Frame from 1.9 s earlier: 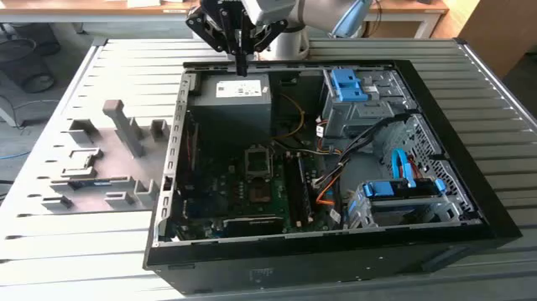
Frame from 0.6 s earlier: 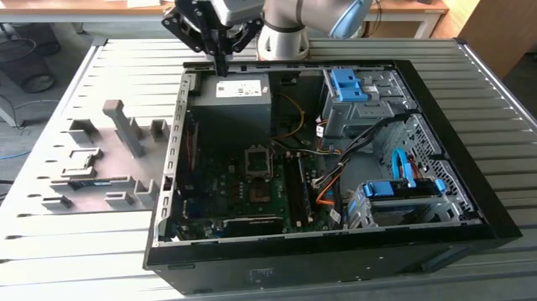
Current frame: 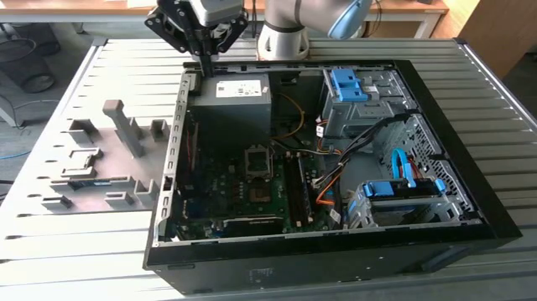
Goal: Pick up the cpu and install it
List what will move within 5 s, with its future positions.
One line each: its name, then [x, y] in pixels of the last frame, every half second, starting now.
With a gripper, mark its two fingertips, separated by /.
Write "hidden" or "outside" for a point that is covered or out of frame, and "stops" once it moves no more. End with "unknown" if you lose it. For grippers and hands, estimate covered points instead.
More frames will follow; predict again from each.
gripper: [209, 74]/[208, 74] [204, 74]/[204, 74] [203, 74]/[203, 74] [200, 74]/[200, 74] [193, 74]/[193, 74] [186, 74]/[186, 74] [181, 74]/[181, 74] [178, 75]/[177, 75] [170, 75]/[170, 75] [161, 75]/[161, 75] [151, 76]/[151, 76]

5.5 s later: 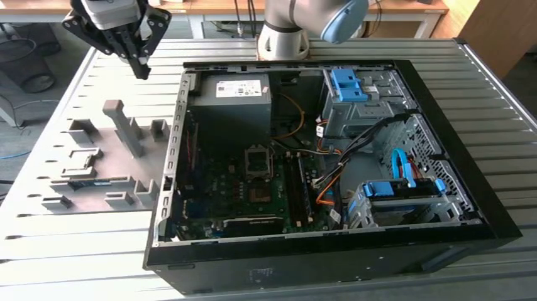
gripper: [143, 76]/[143, 76] [136, 77]/[136, 77] [131, 77]/[131, 77] [127, 77]/[126, 77] [120, 77]/[120, 77] [115, 78]/[115, 78] [110, 78]/[110, 78] [107, 78]/[107, 78] [103, 78]/[102, 78] [98, 78]/[98, 78] [94, 79]/[93, 79]

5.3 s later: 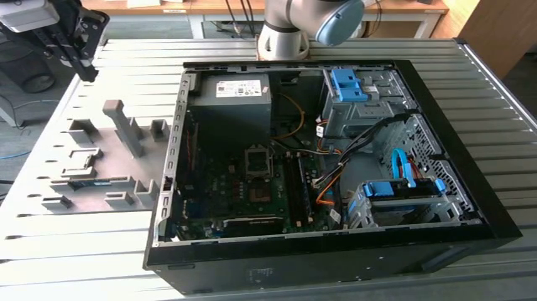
gripper: [90, 79]/[90, 79] [86, 79]/[86, 79] [81, 79]/[81, 79] [77, 80]/[76, 80] [72, 80]/[72, 80] [67, 80]/[67, 80] [62, 80]/[62, 80] [57, 81]/[57, 81] [52, 81]/[52, 81] [47, 81]/[47, 81] [42, 81]/[42, 81]

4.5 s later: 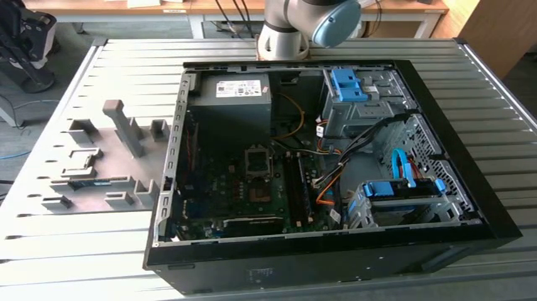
gripper: [47, 81]/[47, 81] [42, 81]/[42, 81] [37, 81]/[37, 81] [32, 82]/[32, 82] [27, 82]/[26, 82] [22, 82]/[21, 82] [23, 85]/[23, 85] [26, 89]/[26, 89] [30, 93]/[30, 93] stops

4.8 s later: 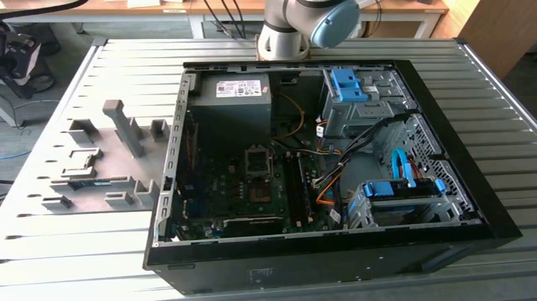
gripper: [30, 96]/[30, 96] [30, 98]/[30, 98] [31, 98]/[31, 98] [32, 99]/[31, 99] [32, 100]/[32, 100] [34, 102]/[34, 102] [36, 104]/[36, 104] [38, 106]/[38, 106] [39, 108]/[39, 108] stops

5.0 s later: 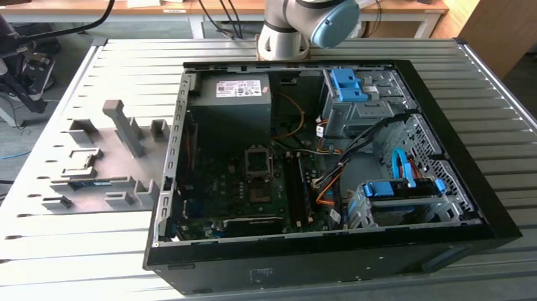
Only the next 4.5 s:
gripper: [41, 110]/[41, 110] [43, 111]/[42, 111] [43, 112]/[43, 113] [45, 114]/[44, 114] [45, 115]/[45, 115] [46, 116]/[46, 116] [47, 117]/[47, 117] stops

